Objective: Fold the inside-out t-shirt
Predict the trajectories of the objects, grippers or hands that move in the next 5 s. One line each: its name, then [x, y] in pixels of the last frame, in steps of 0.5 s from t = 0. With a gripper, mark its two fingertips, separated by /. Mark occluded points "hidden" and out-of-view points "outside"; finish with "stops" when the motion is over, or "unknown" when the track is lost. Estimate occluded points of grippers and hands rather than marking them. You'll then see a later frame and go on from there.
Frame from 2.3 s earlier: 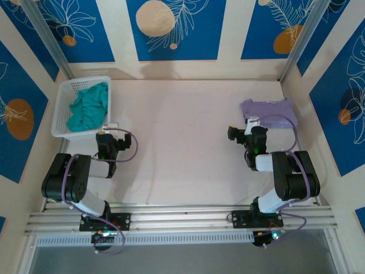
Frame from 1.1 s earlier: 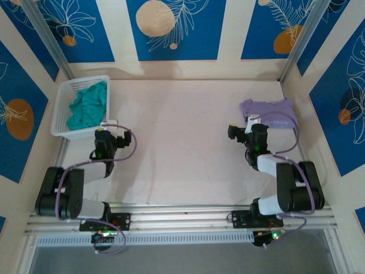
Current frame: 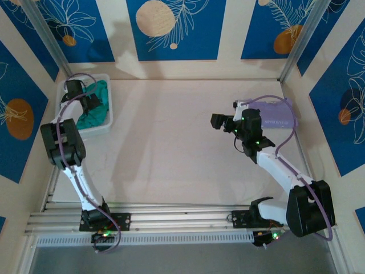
teal t-shirt: [90, 105] [90, 105] [66, 54] [152, 101] [203, 129] stops
robot's left gripper: [77, 112]/[94, 103] [92, 107]/[92, 107] [59, 52]/[61, 51] [152, 70]/[155, 71] [109, 119]/[128, 115] [101, 107]/[116, 106] [107, 106]/[113, 107] [107, 102]/[111, 103] [106, 90]/[121, 93] [167, 119]/[178, 125] [177, 122]/[177, 122]
robot's right gripper: [215, 115]/[233, 115] [219, 114]/[236, 116] [221, 115]/[239, 117] [226, 108]/[246, 110] [224, 114]/[243, 116] [211, 121]/[229, 121] [209, 122]/[227, 122] [207, 123]/[224, 123] [213, 127]/[229, 130] [233, 126]/[248, 131] [237, 130]/[238, 130]

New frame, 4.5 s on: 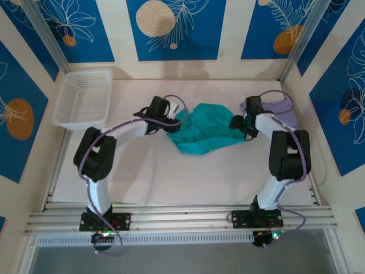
teal t-shirt: [203, 129] [203, 129] [190, 117] [181, 114] [194, 136] [194, 132] [193, 131] [193, 131] [190, 132] [186, 135] [182, 137]
robot's left gripper: [167, 119]/[178, 124] [177, 122]/[177, 122] [140, 73]/[140, 73] [102, 63]/[102, 63] [140, 100]/[140, 100] [130, 103]/[133, 102] [187, 142]/[196, 148] [204, 152]/[208, 156] [204, 155]/[204, 155] [170, 139]/[170, 139] [168, 142]/[168, 142]
robot's right gripper: [233, 126]/[248, 131] [237, 130]/[238, 130] [247, 87]/[247, 87] [260, 76]/[260, 76] [227, 87]/[233, 88] [217, 130]/[226, 131] [233, 123]/[242, 126] [234, 126]/[243, 130] [234, 126]/[242, 130] [227, 128]/[236, 131] [230, 143]/[239, 147]

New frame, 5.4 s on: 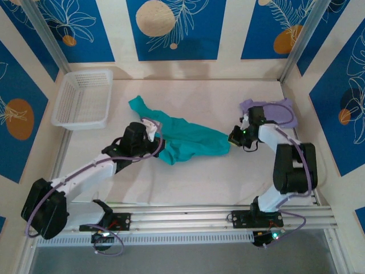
teal t-shirt: [180, 136] [203, 113] [201, 142] [200, 144] [200, 144] [199, 141] [196, 136] [189, 136] [182, 136] [176, 123] [175, 93]
robot's left gripper: [165, 141]/[165, 141] [149, 102]/[149, 102] [145, 127]/[145, 127] [146, 136]/[146, 136] [146, 135]/[146, 135] [137, 128]/[137, 128] [134, 129]/[134, 129] [129, 120]/[129, 120] [80, 79]/[80, 79] [115, 69]/[115, 69] [99, 43]/[99, 43]
robot's right gripper: [229, 140]/[230, 141] [244, 75]/[244, 75] [205, 111]/[209, 112] [195, 131]/[201, 132] [188, 126]/[194, 126] [203, 110]/[203, 109] [219, 121]/[220, 121] [222, 104]/[222, 104] [251, 84]/[252, 84] [226, 75]/[227, 75] [232, 40]/[232, 40]

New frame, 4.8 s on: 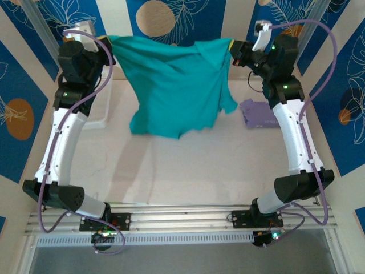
teal t-shirt: [175, 83] [176, 107] [183, 130] stops
robot's left gripper: [105, 38]/[105, 38] [126, 119]/[126, 119] [140, 155]/[147, 155] [179, 146]/[187, 152] [183, 159]/[188, 163] [188, 160]/[188, 160] [189, 146]/[189, 146] [185, 152]/[186, 153] [187, 151]/[192, 155] [190, 150]/[195, 153] [194, 149]/[194, 149]
robot's right gripper: [231, 42]/[231, 42] [223, 96]/[224, 96] [222, 130]/[223, 130] [226, 132]/[227, 132] [228, 133]/[228, 133] [228, 133]/[228, 133] [219, 127]/[229, 128] [211, 136]/[220, 136] [211, 136]/[220, 137] [211, 137]/[220, 137] [212, 142]/[220, 142]

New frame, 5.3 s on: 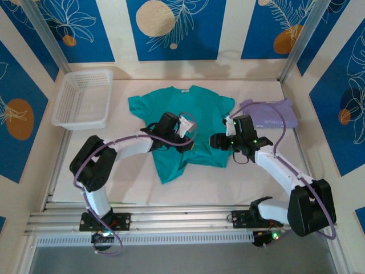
teal t-shirt: [184, 127] [184, 125] [184, 124] [190, 120] [194, 127] [192, 125] [190, 122] [188, 120] [189, 116] [190, 115] [189, 128]
robot's left gripper: [193, 144]/[193, 144] [189, 129]/[189, 130] [189, 129]/[189, 129] [196, 120]/[196, 120] [200, 120]/[200, 120] [205, 114]/[205, 114] [208, 119]/[208, 119] [204, 113]/[204, 113] [186, 91]/[186, 92] [143, 80]/[143, 80] [146, 89]/[146, 89]
robot's right gripper: [211, 141]/[219, 140] [190, 157]/[196, 150] [182, 147]/[186, 142] [196, 140]/[200, 138] [190, 144]/[196, 139] [176, 142]/[187, 132] [177, 127]/[192, 118] [180, 126]/[195, 117] [193, 129]/[194, 128] [189, 127]/[190, 127] [185, 120]/[185, 120]

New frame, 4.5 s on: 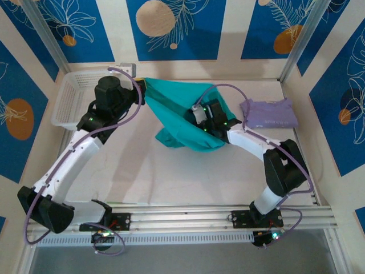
teal t-shirt: [190, 115] [189, 128] [190, 131] [193, 133] [194, 133] [192, 131] [189, 128] [185, 124] [187, 118] [186, 113] [185, 113]
robot's left gripper: [143, 80]/[143, 80] [146, 89]/[146, 89] [158, 101]/[158, 101] [165, 102]/[165, 102] [171, 109]/[171, 109] [192, 102]/[192, 102] [197, 101]/[197, 101] [204, 106]/[204, 106] [194, 104]/[194, 104] [197, 109]/[197, 109] [188, 97]/[188, 97]
robot's right gripper: [190, 127]/[190, 127] [185, 120]/[185, 120] [185, 105]/[185, 104] [186, 143]/[187, 142] [179, 138]/[183, 135] [179, 139]/[185, 136] [183, 139]/[191, 133] [169, 130]/[178, 121] [184, 126]/[194, 119] [184, 126]/[195, 116] [193, 129]/[196, 126]

